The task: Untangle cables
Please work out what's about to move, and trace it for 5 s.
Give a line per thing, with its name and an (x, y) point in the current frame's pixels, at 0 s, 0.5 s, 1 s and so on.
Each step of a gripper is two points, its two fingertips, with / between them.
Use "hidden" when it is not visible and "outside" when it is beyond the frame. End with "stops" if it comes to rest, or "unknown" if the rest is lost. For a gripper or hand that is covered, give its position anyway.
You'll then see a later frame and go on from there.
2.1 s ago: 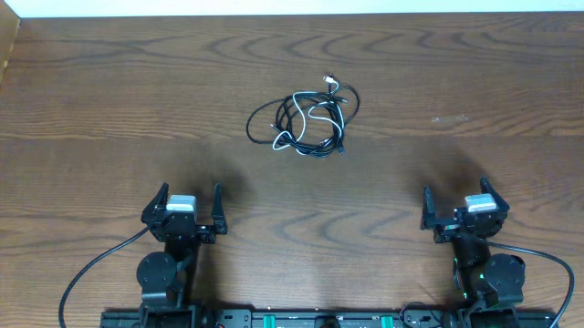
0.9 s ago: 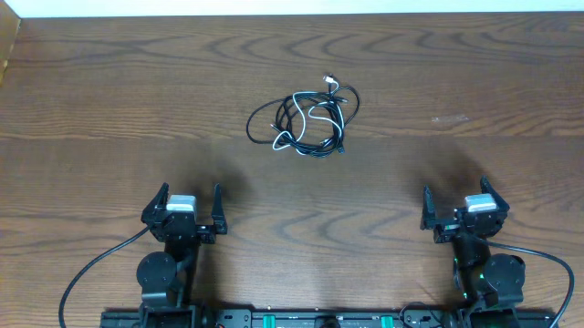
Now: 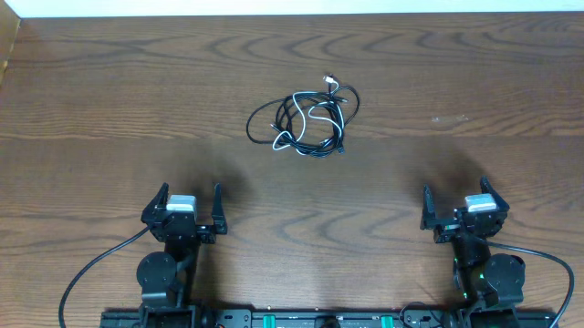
robot's left gripper: (171, 185)/(219, 189) (171, 185)/(219, 189) (171, 185)/(219, 189) (169, 176)/(217, 179) (180, 123)/(227, 127) (214, 92)/(257, 97) (259, 112)/(294, 116) (286, 122)/(316, 127) (285, 123)/(308, 127) (296, 119)/(298, 120) (303, 68)/(305, 68)

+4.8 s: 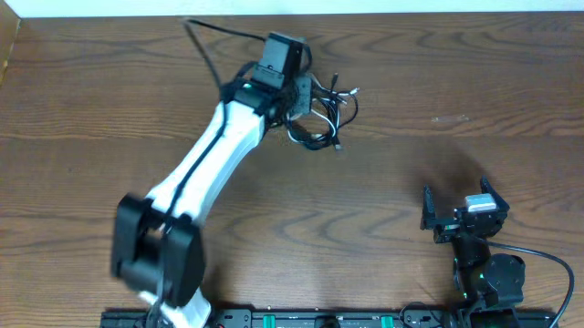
robot's left gripper: (298, 84)/(300, 84) (307, 66)/(309, 66) (295, 95)/(306, 96) (261, 91)/(278, 91) (250, 91)/(267, 90) (287, 92)/(314, 92) (299, 103)/(323, 104) (302, 93)/(320, 94) (304, 103)/(313, 104) (308, 104)/(309, 104) (305, 101)/(306, 101)
robot's right gripper: (426, 187)/(478, 179) (426, 187)/(478, 179) (426, 187)/(478, 179) (411, 189)/(458, 178) (388, 138)/(428, 127) (360, 100)/(388, 89) (362, 108)/(389, 102) (365, 113)/(393, 109) (366, 113)/(395, 109) (366, 114)/(395, 110) (366, 117)/(395, 115)

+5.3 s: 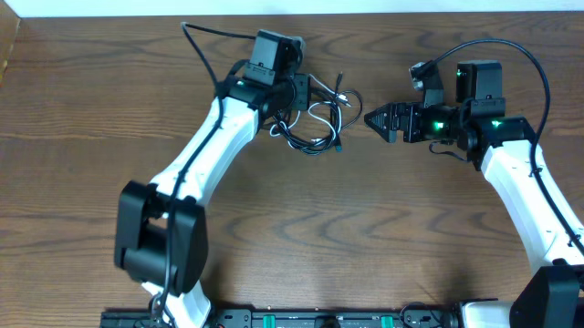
black cable: (311, 117) (307, 131) (303, 126) (300, 115) (299, 111) (300, 115) (297, 114) (300, 115) (306, 125) (306, 134) (295, 170)
white cable: (310, 115) (316, 132) (308, 128) (297, 117) (294, 111) (297, 111) (293, 113) (297, 112) (304, 124) (301, 134) (277, 169)
robot's left gripper: (304, 88)/(305, 88) (308, 89)/(310, 90) (306, 91)/(307, 91) (309, 63)/(311, 63) (307, 47)/(309, 47) (306, 52)/(308, 52) (306, 56)/(307, 56) (306, 56)/(307, 56) (306, 57)/(308, 57) (322, 67)/(323, 67) (309, 62)/(311, 62)
robot's right gripper: (366, 118)/(395, 115) (366, 121)/(395, 120) (366, 123)/(395, 121) (366, 123)/(396, 122) (365, 123)/(396, 122) (365, 121)/(394, 124) (356, 117)/(382, 122) (354, 103)/(375, 114) (323, 103)/(341, 113) (302, 98)/(318, 105) (316, 109)/(316, 109)

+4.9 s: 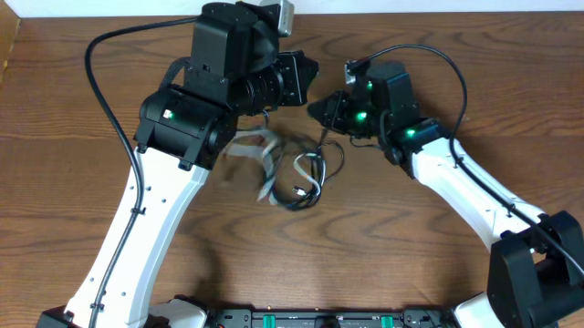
black cable: (297, 169) (287, 172) (281, 174) (281, 174) (281, 174) (284, 174) (285, 173) (299, 150) (314, 131) (318, 125) (319, 123)
white cable: (278, 169) (273, 172) (270, 174) (270, 174) (270, 174) (274, 174) (275, 173) (289, 153) (305, 135) (311, 128) (312, 128)
robot's left gripper: (316, 65)/(318, 65) (279, 80)/(281, 79) (227, 147)/(236, 145) (234, 180)/(251, 178) (238, 189)/(255, 189) (246, 194)/(261, 194) (252, 205)/(257, 205) (274, 162)/(275, 161) (314, 91)/(315, 91) stops
robot's right gripper: (310, 109)/(310, 109) (325, 123)/(327, 124) (355, 123)/(367, 129) (355, 123)/(372, 130) (355, 124)/(372, 131) (355, 124)/(373, 132) (355, 123)/(373, 131) (351, 118)/(370, 125) (321, 113)/(338, 113) (330, 96)/(343, 94) (326, 105)/(329, 97)

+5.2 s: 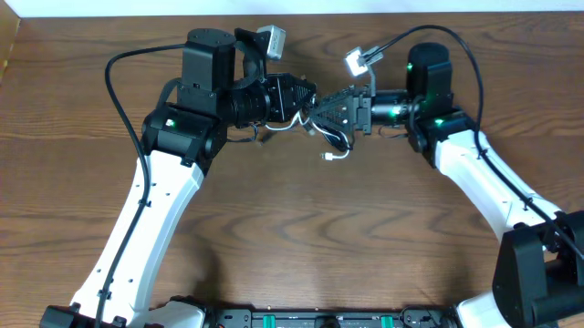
black cable: (319, 122) (329, 112) (346, 111) (354, 112) (355, 113) (357, 115) (358, 117) (364, 120) (374, 123) stops
white cable: (312, 128) (318, 115) (335, 110) (342, 110) (345, 113) (348, 114) (345, 114) (349, 117) (361, 121) stops
robot's left gripper: (315, 88)/(316, 88) (311, 93)/(312, 92) (250, 92)/(251, 92) (290, 117)/(321, 120) (327, 109)/(358, 115) (335, 91)/(349, 94) (316, 101)/(317, 101) (285, 78)/(287, 79) (262, 75)/(265, 75) (307, 116)/(329, 117) (316, 98)/(338, 91)
robot's right gripper: (311, 114)/(315, 107) (312, 113)/(313, 113) (346, 108)/(346, 108) (347, 109)/(347, 109) (347, 111)/(347, 111) (347, 112)/(347, 112) (349, 112)/(349, 112) (350, 114)/(350, 114) (363, 115)/(363, 115) stops

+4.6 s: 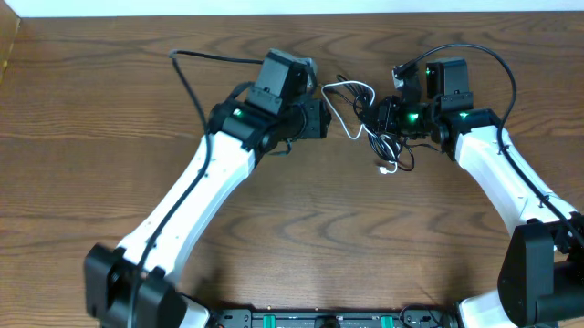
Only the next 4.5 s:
black cable: (374, 123) (374, 123) (374, 123) (374, 124) (377, 128) (380, 134) (384, 139) (394, 142) (406, 146) (403, 130)
white cable: (360, 122) (360, 122) (362, 119) (360, 120) (352, 123) (341, 119) (355, 122) (373, 133) (384, 144) (378, 129)
robot's left gripper: (308, 116)/(332, 116) (318, 95)/(340, 88) (320, 87)/(340, 80) (327, 93)/(332, 92) (308, 111)/(309, 111) (274, 75)/(276, 75) (263, 65)/(265, 65) (229, 72)/(231, 72) (238, 83)/(240, 83) (264, 95)/(266, 96)
robot's right gripper: (362, 116)/(362, 116) (361, 116)/(361, 116) (361, 117)/(361, 117) (361, 117)/(361, 117) (361, 119)/(361, 119) (362, 128)/(362, 128) (365, 132)/(365, 132) (384, 138)/(384, 138) (391, 138)/(391, 138) (379, 116)/(379, 116)

